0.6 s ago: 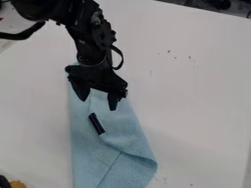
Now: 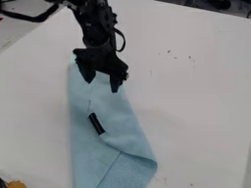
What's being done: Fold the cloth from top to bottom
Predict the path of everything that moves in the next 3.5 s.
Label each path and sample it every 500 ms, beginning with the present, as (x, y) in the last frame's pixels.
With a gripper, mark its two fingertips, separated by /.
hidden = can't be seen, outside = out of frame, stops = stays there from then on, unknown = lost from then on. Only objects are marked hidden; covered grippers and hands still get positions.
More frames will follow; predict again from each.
light blue cloth: (107, 134) (107, 134) (107, 134) (107, 133) (107, 127) (108, 115) (108, 108) (109, 111)
black robot gripper: (89, 83)/(115, 93) (85, 67)/(107, 76) (81, 51)/(100, 60) (86, 57)/(99, 63) (92, 56)/(98, 61) (94, 48)/(97, 52) (95, 40)/(98, 43) (103, 46)/(106, 49)

